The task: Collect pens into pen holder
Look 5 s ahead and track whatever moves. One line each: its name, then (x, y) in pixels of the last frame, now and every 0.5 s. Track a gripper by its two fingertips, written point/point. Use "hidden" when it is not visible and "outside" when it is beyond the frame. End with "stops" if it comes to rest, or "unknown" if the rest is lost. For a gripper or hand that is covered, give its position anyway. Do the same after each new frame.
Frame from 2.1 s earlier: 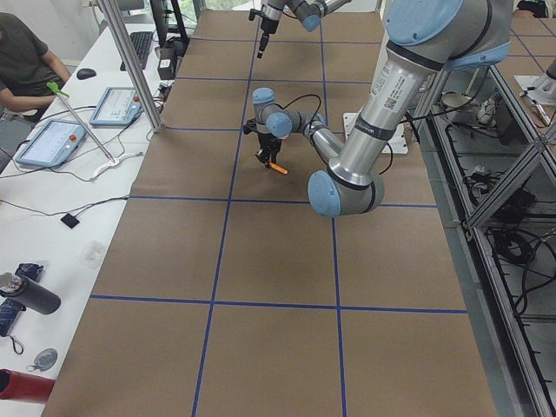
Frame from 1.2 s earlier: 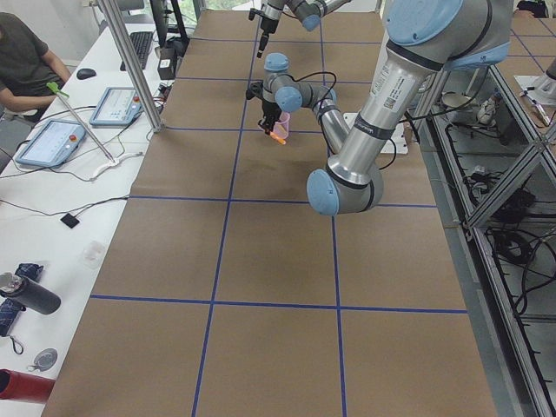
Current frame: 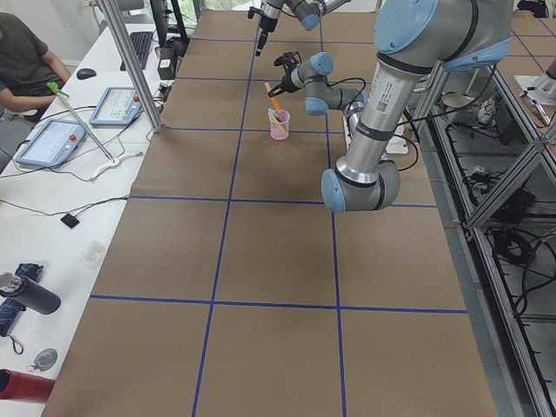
orange pen: (273, 97) (274, 101) (276, 106) (278, 112) (281, 119) stops
robot's left gripper: (270, 96)/(272, 94) (270, 98)/(273, 97) (271, 102)/(274, 100) (271, 102)/(274, 101) (267, 103)/(281, 97) (262, 114)/(277, 108) (242, 162)/(257, 154) (227, 208)/(239, 194) (220, 236)/(226, 213) (213, 275)/(218, 247) (233, 283)/(232, 253)
robot's right gripper: (257, 57)/(259, 52) (257, 58)/(259, 52) (257, 58)/(259, 52) (257, 58)/(259, 52) (257, 58)/(259, 52) (254, 54)/(257, 47) (251, 41)/(254, 34) (257, 27)/(258, 19) (266, 17)/(265, 9) (271, 12)/(268, 4) (271, 10)/(268, 3)

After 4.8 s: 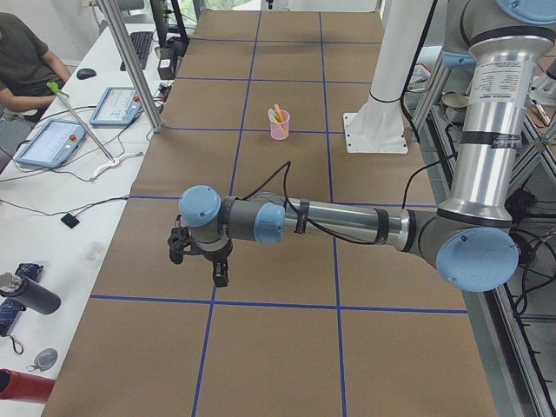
robot's left gripper: (226, 281)/(225, 251) (238, 294)/(239, 263) (247, 301)/(250, 271) (253, 300)/(257, 270) (251, 299)/(256, 269) (253, 301)/(257, 271) (259, 297)/(260, 267) (259, 297)/(261, 267) (260, 299)/(262, 269) (257, 295)/(259, 265) (258, 293)/(260, 263)

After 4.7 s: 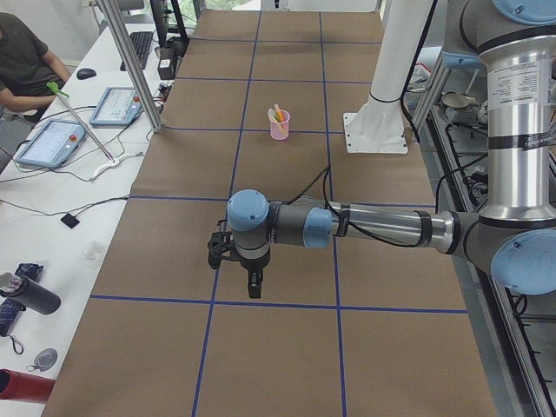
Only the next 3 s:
robot's left gripper: (257, 293)/(259, 263) (258, 295)/(260, 265) (253, 313)/(259, 283) (259, 314)/(264, 284) (263, 310)/(266, 279) stops

